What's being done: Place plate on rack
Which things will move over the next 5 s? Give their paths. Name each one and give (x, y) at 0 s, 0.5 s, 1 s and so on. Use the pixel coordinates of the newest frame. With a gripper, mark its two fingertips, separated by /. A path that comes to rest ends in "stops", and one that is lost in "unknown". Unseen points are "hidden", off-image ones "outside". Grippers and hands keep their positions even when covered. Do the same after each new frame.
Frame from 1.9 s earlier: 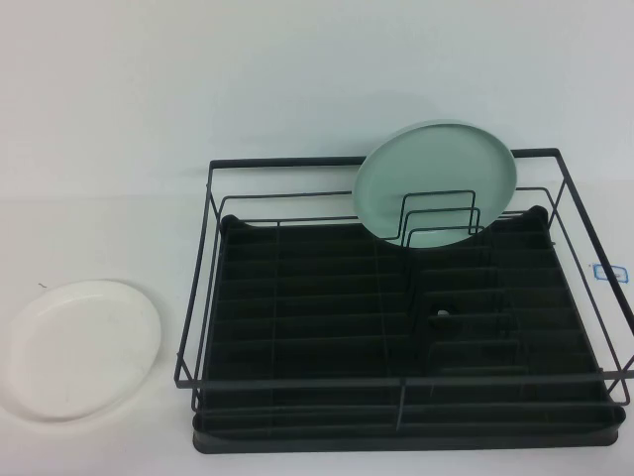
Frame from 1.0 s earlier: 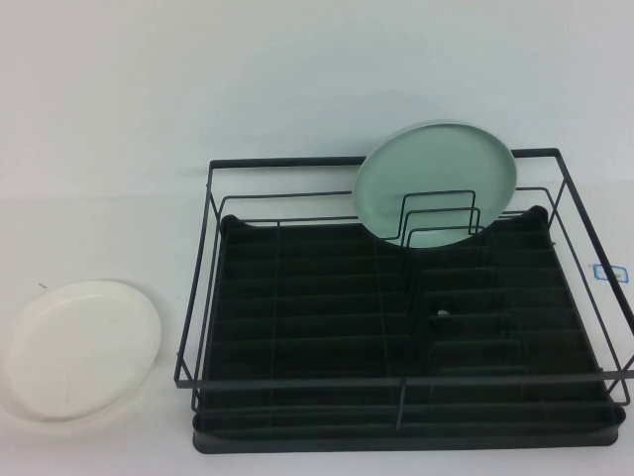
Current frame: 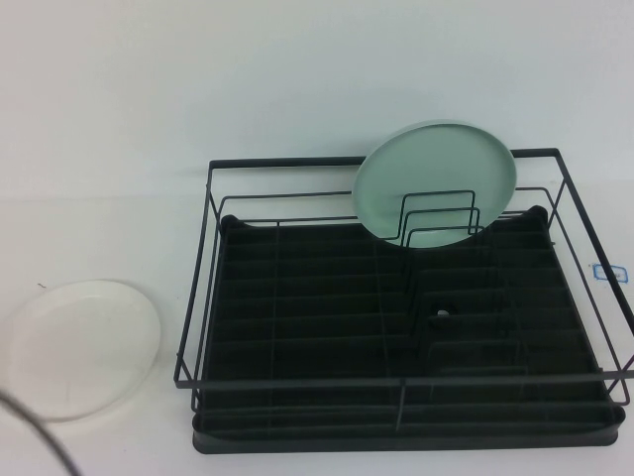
white plate: (79, 350) (79, 350) (79, 350) (79, 350) (79, 350) (69, 329) (71, 262) (206, 215) (341, 168) (392, 177) (406, 162)
robot's left gripper: outside outside outside outside/(6, 343) outside/(13, 351) (6, 360)/(9, 359) outside (51, 128)/(52, 128) (227, 115)/(227, 115) (273, 135)/(273, 135) (281, 134)/(282, 134)
robot's right gripper: outside outside outside outside outside outside outside outside (596, 215)/(612, 208) (536, 168)/(554, 166) (487, 184)/(493, 184)

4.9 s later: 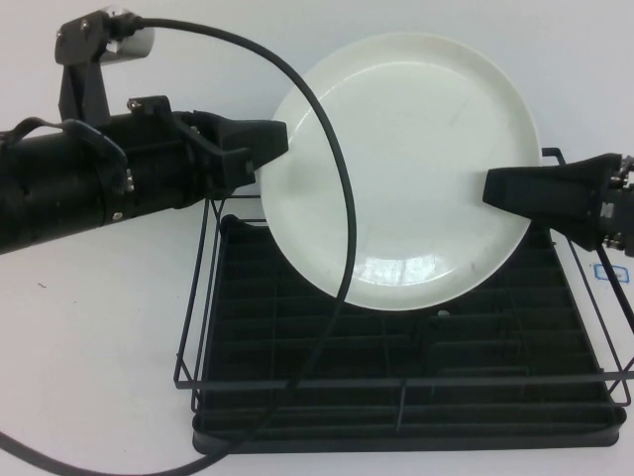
white plate: (400, 172) (421, 134) (487, 123) (510, 128) (477, 145) (456, 151) (443, 186) (436, 202) stops
robot's left gripper: (278, 133)/(279, 133) (298, 143)/(318, 148) (215, 153)/(218, 156) (42, 243)/(42, 243) outside outside outside outside outside outside outside
robot's right gripper: (482, 188)/(494, 188) (511, 125)/(518, 120) (601, 10)/outside (579, 97)/(585, 86) (506, 101)/(510, 90) (493, 106)/(496, 95) (478, 146)/(480, 136) (457, 171)/(459, 162) (448, 193)/(460, 160) (450, 171)/(467, 132) (452, 140)/(474, 100)

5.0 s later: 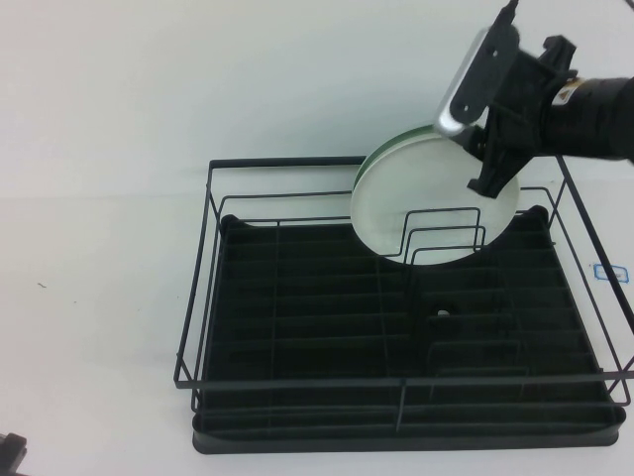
robot's right gripper: (452, 140)/(474, 100) outside outside outside outside outside outside outside outside outside outside

